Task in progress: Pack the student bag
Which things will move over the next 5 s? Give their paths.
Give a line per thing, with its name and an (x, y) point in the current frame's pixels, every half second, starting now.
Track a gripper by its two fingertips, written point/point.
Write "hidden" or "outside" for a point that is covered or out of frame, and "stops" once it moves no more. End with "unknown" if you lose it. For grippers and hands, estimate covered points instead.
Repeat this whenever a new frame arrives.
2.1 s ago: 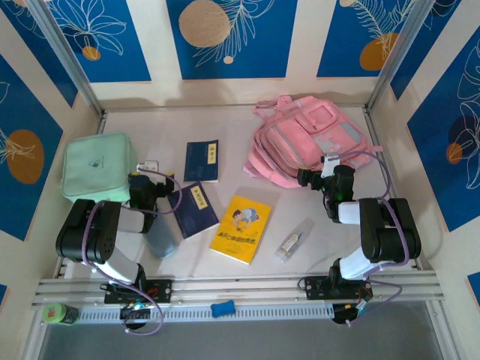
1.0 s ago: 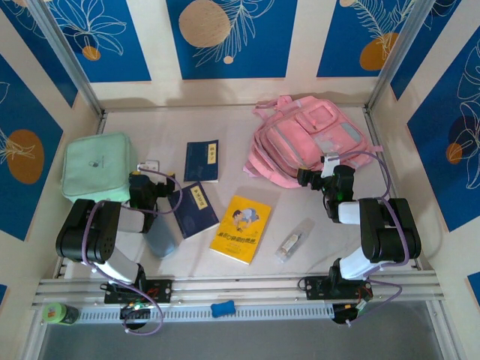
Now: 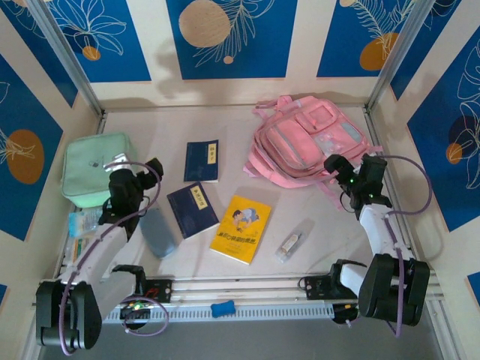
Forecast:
pink backpack: (307, 141) (307, 141) (307, 141) (300, 141) (291, 140) (277, 142) stops
robot's left gripper: (128, 172)/(152, 160) (155, 180)/(176, 171) (192, 183)/(215, 181) (204, 179)/(227, 179) (199, 180)/(223, 179) (200, 176)/(225, 174) (218, 178)/(241, 178) (242, 178)/(265, 180) (246, 181)/(269, 182) (256, 185)/(278, 186) (256, 171)/(278, 172)
robot's right gripper: (331, 162)/(347, 179) (295, 176)/(310, 195) (287, 175)/(299, 197) (289, 171)/(296, 184) (274, 176)/(274, 177) (250, 175)/(254, 179) (285, 155)/(298, 169) (307, 169)/(319, 186) (303, 175)/(309, 184) (305, 174)/(305, 174) (305, 174)/(305, 175)

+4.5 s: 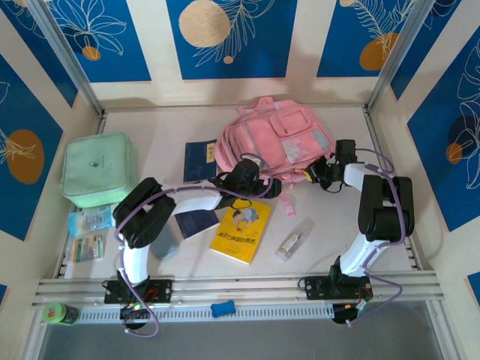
pink backpack: (275, 142) (276, 142) (278, 142) (279, 142) (279, 142) (279, 142) (279, 142) (279, 142) (281, 141) stops
robot's left gripper: (256, 185)/(278, 186) (256, 171)/(278, 172) (251, 168)/(274, 171) (271, 188)/(290, 194) (277, 185)/(291, 189) (280, 181)/(289, 183) (282, 177)/(288, 178) (283, 178)/(283, 178) (271, 179)/(271, 179) (272, 179)/(272, 179) (277, 178)/(277, 178)
robot's right gripper: (305, 174)/(305, 174) (305, 174)/(305, 174) (304, 171)/(304, 172) (303, 172)/(304, 172) (303, 172)/(303, 173) (302, 172)/(303, 173) (302, 172)/(302, 172) (304, 170)/(305, 170) (309, 168)/(309, 169) (316, 164)/(316, 164) (315, 161)/(319, 174)

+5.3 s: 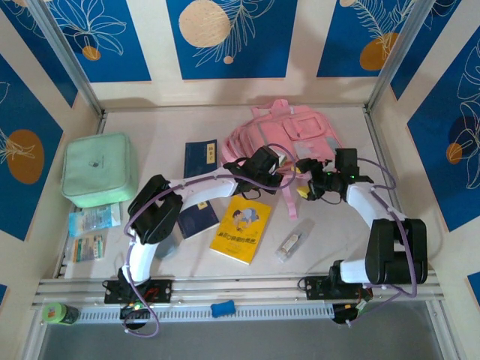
pink backpack: (282, 141) (281, 141) (288, 142) (292, 143) (293, 146) (291, 146) (283, 144) (278, 145) (273, 147) stops
robot's left gripper: (277, 181)/(278, 181) (279, 181)/(279, 181) (272, 184)/(272, 184) (267, 181)/(267, 181) (268, 182)/(268, 182) (268, 182)/(269, 182) (264, 181)/(264, 181) (273, 185)/(273, 185) (265, 185)/(265, 185) stops
robot's right gripper: (294, 169)/(299, 187) (287, 170)/(289, 176) (298, 173)/(299, 175) (307, 164)/(309, 170) (295, 168)/(302, 188) (283, 172)/(287, 182) (279, 168)/(279, 168) (292, 166)/(292, 166) (293, 157)/(299, 165) (267, 173)/(276, 187) (273, 177)/(273, 177)

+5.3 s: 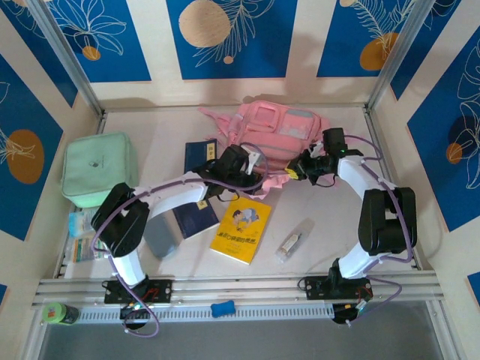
robot's left gripper: (261, 182)/(261, 182) (253, 181)/(253, 181) (253, 182)/(254, 182) (254, 183)/(254, 183) (244, 183)/(245, 183) (233, 170)/(233, 170) (230, 153)/(230, 153) (228, 145)/(230, 145) (214, 166)/(225, 166) (222, 207)/(236, 209) (224, 214)/(238, 215)
robot's right gripper: (287, 171)/(288, 171) (292, 164)/(299, 173) (269, 173)/(280, 190) (272, 179)/(274, 182) (281, 176)/(281, 176) (302, 167)/(302, 167) (307, 169)/(307, 169) (291, 170)/(293, 173) (279, 167)/(292, 176) (260, 216)/(275, 222) (261, 218)/(269, 221)

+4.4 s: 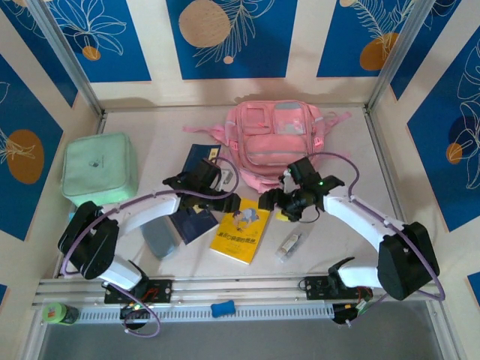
yellow book: (241, 229) (243, 230) (247, 231) (251, 232) (251, 232) (251, 232) (251, 230) (251, 230) (251, 229) (245, 221) (235, 214)
robot's left gripper: (223, 202)/(237, 204) (222, 213)/(236, 214) (227, 225)/(240, 226) (222, 233)/(235, 232) (229, 235)/(240, 233) (228, 235)/(238, 233) (228, 235)/(238, 233) (228, 235)/(238, 233) (225, 233)/(237, 231) (208, 221)/(221, 213) (213, 219)/(223, 209)
robot's right gripper: (261, 208)/(277, 215) (260, 217)/(269, 221) (260, 208)/(267, 211) (264, 218)/(276, 222) (261, 230)/(274, 233) (260, 232)/(273, 234) (259, 229)/(268, 231) (260, 232)/(266, 234) (261, 230)/(261, 230) (253, 217)/(254, 217) (244, 212)/(244, 212)

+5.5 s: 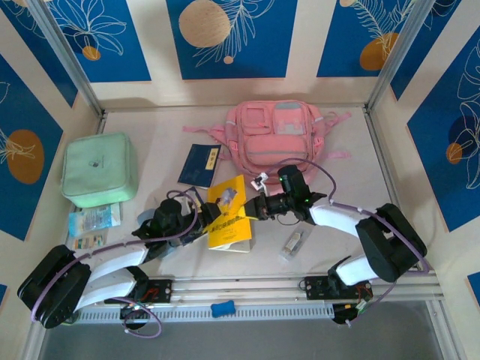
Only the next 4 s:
yellow book: (229, 214) (231, 218) (227, 217) (240, 190) (255, 172) (260, 173) (279, 169) (308, 172) (318, 172)
robot's left gripper: (214, 220)/(222, 210) (214, 220)/(218, 217) (213, 216)/(214, 215) (224, 179)/(224, 178) (237, 174)/(238, 173) (238, 177)/(238, 176) (236, 168)/(245, 172) (252, 161)/(261, 173) (267, 154)/(274, 168)
robot's right gripper: (239, 214)/(239, 214) (245, 221)/(246, 221) (247, 219)/(258, 223) (261, 192)/(271, 202) (264, 180)/(266, 188) (266, 187)/(267, 188) (288, 180)/(289, 181) (313, 182)/(314, 185) (321, 181)/(322, 183)

